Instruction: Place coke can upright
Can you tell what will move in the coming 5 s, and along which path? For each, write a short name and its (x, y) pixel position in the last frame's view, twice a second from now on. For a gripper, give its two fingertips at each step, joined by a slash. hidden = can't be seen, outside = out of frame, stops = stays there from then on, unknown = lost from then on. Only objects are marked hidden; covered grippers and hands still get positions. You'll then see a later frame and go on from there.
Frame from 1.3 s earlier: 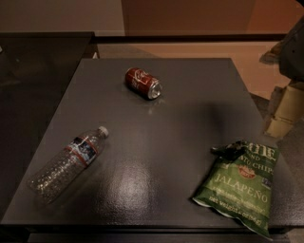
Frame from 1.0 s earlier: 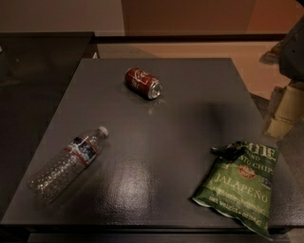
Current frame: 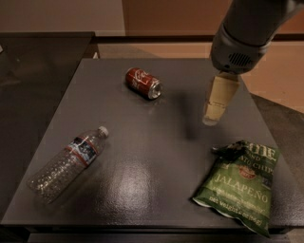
robot gripper: (209, 122)/(212, 58) (186, 110)/(192, 58) (167, 102)/(179, 56) (150, 98)/(172, 57) (137, 96)/(170, 59) (133, 96)/(169, 61) (129, 94)/(166, 60) (124, 91)/(161, 57) (120, 94)/(157, 60) (123, 95)/(155, 66) (129, 94)/(152, 72)

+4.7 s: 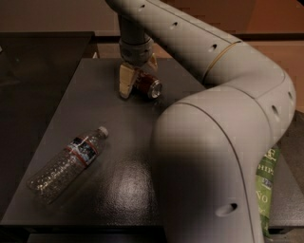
red coke can: (143, 84) (144, 84) (147, 83) (149, 77) (147, 62) (142, 61) (137, 62) (138, 69) (138, 75) (140, 80) (142, 85)
robot gripper: (124, 96)/(155, 68) (131, 93)/(151, 73) (136, 91)/(152, 74) (138, 84)/(152, 69) (136, 71)/(148, 57) (130, 68)/(139, 55) (125, 68)/(133, 55) (127, 74)/(133, 60) (128, 80)/(134, 65) (130, 84)/(135, 69) (133, 88)/(137, 73)

